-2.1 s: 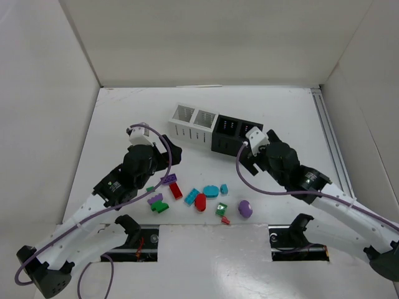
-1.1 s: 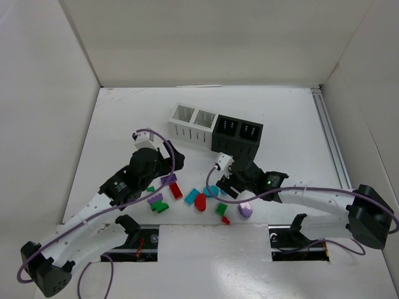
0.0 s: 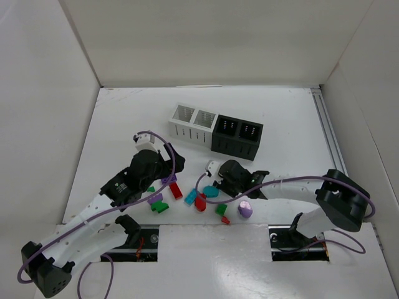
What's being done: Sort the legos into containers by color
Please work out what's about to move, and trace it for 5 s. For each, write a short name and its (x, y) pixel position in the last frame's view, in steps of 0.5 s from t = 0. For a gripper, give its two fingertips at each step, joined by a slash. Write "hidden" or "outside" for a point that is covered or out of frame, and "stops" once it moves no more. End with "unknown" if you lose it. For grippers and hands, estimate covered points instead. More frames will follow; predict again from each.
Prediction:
left gripper: (169, 143)/(185, 159) (173, 145)/(188, 162) (186, 149)/(197, 168) (204, 164)/(216, 172) (211, 174)/(224, 180) (213, 179)/(226, 187) (216, 178)/(229, 185) (227, 157)/(239, 162) (244, 124)/(258, 129) (247, 123)/(262, 127) (227, 122)/(251, 126)
right gripper: (219, 189)/(228, 186) (221, 172)/(230, 168) (241, 135)/(249, 131) (243, 132)/(251, 126) (247, 134)/(263, 116) (255, 137)/(274, 111) (263, 139)/(284, 113) (272, 141)/(299, 118) (283, 144)/(316, 125) (284, 147)/(320, 128) (276, 152)/(308, 130)

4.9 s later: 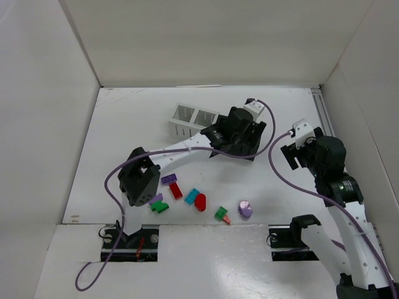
long teal brick: (192, 196) (192, 196) hidden hidden hidden hidden hidden hidden hidden (253, 131) (254, 135)
left gripper: (244, 120)/(264, 125) (170, 130)/(207, 130) (159, 137)/(189, 140) (152, 140)/(175, 150) (150, 141)/(169, 154) (149, 142)/(168, 154) (144, 143)/(164, 155) (162, 144)/(179, 163) (173, 144)/(187, 166) (186, 147)/(196, 169) (212, 162)/(241, 179)
right gripper: (283, 148)/(319, 129) (248, 169)/(267, 139) (222, 189)/(229, 161) (201, 205)/(197, 178) (191, 209)/(184, 183) (188, 205)/(189, 187) (187, 200)/(191, 185) (201, 169)/(203, 155) (247, 133)/(253, 124) (250, 133)/(260, 113) (271, 135)/(301, 114)

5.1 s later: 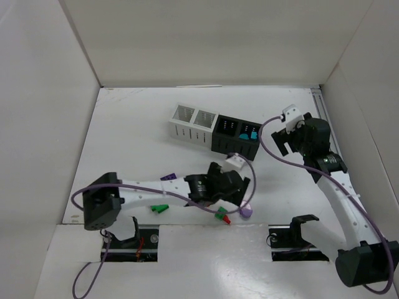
purple oval brick: (245, 209) hidden hidden hidden hidden hidden hidden hidden (226, 133) stops
left gripper: (215, 164)/(248, 181) (243, 176)/(272, 203) (243, 181)/(271, 207) (246, 186)/(259, 209) (235, 155)/(251, 166) (225, 116)/(239, 113) (224, 117)/(239, 116) (200, 117)/(219, 120) (142, 131)/(163, 150) (124, 141)/(149, 154) (121, 147)/(147, 158)
right gripper: (274, 136)/(307, 115) (277, 140)/(310, 120) (276, 141)/(309, 121) (276, 141)/(309, 121) (276, 141)/(310, 121) (276, 142)/(310, 122) (271, 146)/(300, 123) (242, 163)/(255, 128) (181, 179)/(179, 145) (162, 184)/(156, 152) (160, 189)/(153, 158)

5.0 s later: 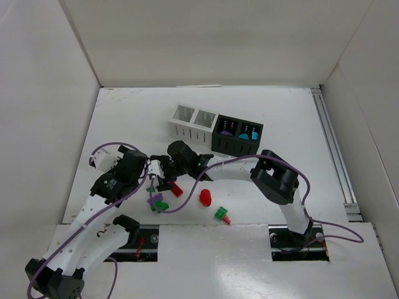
flat purple rectangular brick: hidden hidden hidden hidden hidden hidden (193, 130) (223, 126) hidden hidden (228, 129)
red rectangular brick: (175, 189) (175, 189) (175, 189) (177, 188) (181, 185) stops
light purple studded brick: (155, 199) (155, 199) (155, 199) (155, 199) (155, 199) (155, 199) (155, 199) (155, 199) (156, 200) (159, 203) (166, 208)
large green stepped brick: (160, 206) (160, 206) (160, 206) (160, 206) (160, 206) (160, 206) (160, 206) (160, 206) (161, 207) (167, 207) (174, 206)
left gripper: (121, 147)/(147, 158) (120, 146)/(146, 155) (108, 142)/(135, 148) (102, 141)/(130, 144) (105, 140)/(132, 147) (112, 138)/(138, 149) (129, 139)/(151, 154) (138, 148)/(158, 164) (147, 166)/(156, 184) (167, 183)/(151, 206) (175, 190)/(158, 210)
right gripper: (160, 189)/(153, 158) (162, 190)/(156, 159) (163, 188)/(158, 158) (163, 187)/(161, 164) (167, 180)/(167, 167) (171, 174)/(171, 161) (194, 136)/(195, 124) (223, 132)/(225, 121) (225, 134)/(228, 121) (226, 136)/(229, 121) (226, 140)/(229, 122)

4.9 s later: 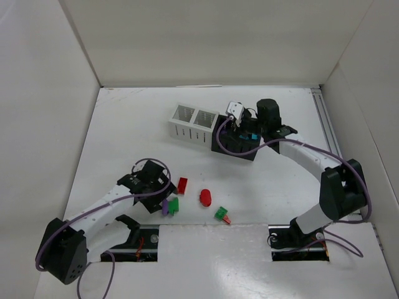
light purple studded brick: (165, 207) (169, 209) (174, 209) (180, 196) hidden hidden hidden hidden hidden hidden hidden
large green stepped brick: (173, 206) (177, 207) (181, 207) (188, 194) (200, 157) (206, 146) (206, 143) (205, 141) (221, 136) (246, 134) hidden
left gripper: (174, 189)/(157, 209) (177, 194)/(162, 213) (180, 198)/(169, 213) (184, 187)/(174, 201) (194, 152)/(196, 164) (198, 140)/(201, 153) (197, 138)/(200, 151) (197, 139)/(200, 151) (188, 146)/(193, 158) (187, 130)/(193, 141) (212, 118)/(220, 121)
right gripper: (226, 140)/(229, 121) (226, 142)/(229, 123) (226, 144)/(229, 123) (226, 147)/(230, 125) (212, 164)/(220, 138) (204, 161)/(215, 134) (203, 152)/(212, 135) (202, 149)/(209, 135) (218, 143)/(225, 130) (244, 142)/(252, 129) (256, 149)/(263, 140)

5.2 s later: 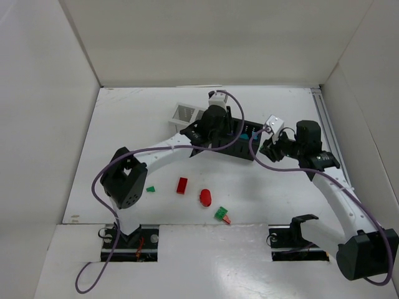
large green stepped brick: hidden (257, 155) (251, 158) hidden hidden (234, 172) (234, 172) (234, 172) (234, 172) (234, 170) (221, 163)
left gripper: (221, 113)/(229, 113) (211, 112)/(230, 111) (200, 124)/(218, 128) (189, 142)/(206, 156) (185, 142)/(203, 156) (185, 144)/(202, 157) (186, 147)/(202, 160) (187, 149)/(202, 162) (187, 150)/(201, 165) (188, 152)/(201, 166) (191, 167)/(209, 183)
right gripper: (261, 151)/(267, 144) (255, 159)/(260, 149) (242, 168)/(246, 157) (231, 179)/(231, 167) (236, 183)/(223, 169) (238, 176)/(225, 164) (242, 169)/(227, 158) (241, 175)/(227, 165) (240, 178)/(227, 168) (239, 176)/(228, 167) (224, 168)/(223, 157)

